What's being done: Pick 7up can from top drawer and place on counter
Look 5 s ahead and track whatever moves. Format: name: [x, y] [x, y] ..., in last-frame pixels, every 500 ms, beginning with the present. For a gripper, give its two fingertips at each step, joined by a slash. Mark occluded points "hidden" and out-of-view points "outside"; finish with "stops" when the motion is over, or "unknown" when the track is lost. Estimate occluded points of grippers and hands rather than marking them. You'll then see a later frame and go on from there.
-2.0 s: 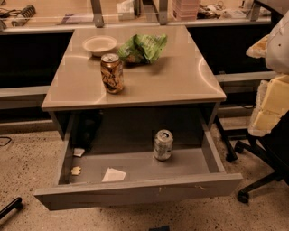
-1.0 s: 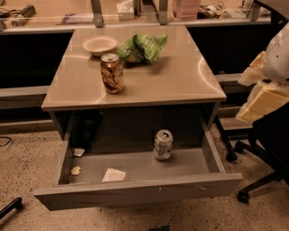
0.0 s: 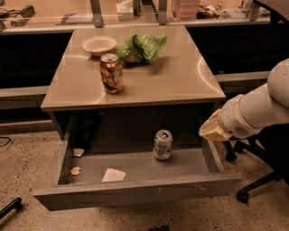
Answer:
white gripper with yellow fingers: [201, 128]/[200, 134] [199, 131]/[197, 137] [193, 138]/[192, 143] [190, 137]/[187, 150] [190, 125]/[182, 162] [183, 124]/[174, 160] [174, 124]/[165, 159] [165, 126]/[159, 161] [160, 131]/[157, 158] [159, 134]/[158, 154] [159, 131]/[158, 151]

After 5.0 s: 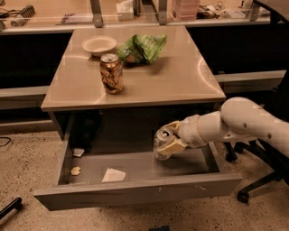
silver 7up can: [163, 144] [168, 123] [172, 104] [175, 86] [176, 76] [175, 71] [174, 70] [174, 72] stops
white gripper with yellow fingers: [159, 131]/[158, 151] [163, 108]/[161, 130] [166, 87]/[164, 110] [170, 68]/[167, 92] [171, 59]/[168, 82] [171, 55]/[167, 75] [170, 55]/[166, 74] [171, 57]/[166, 75] [171, 58]/[166, 75] [171, 58]/[166, 75] [178, 53]/[166, 81]

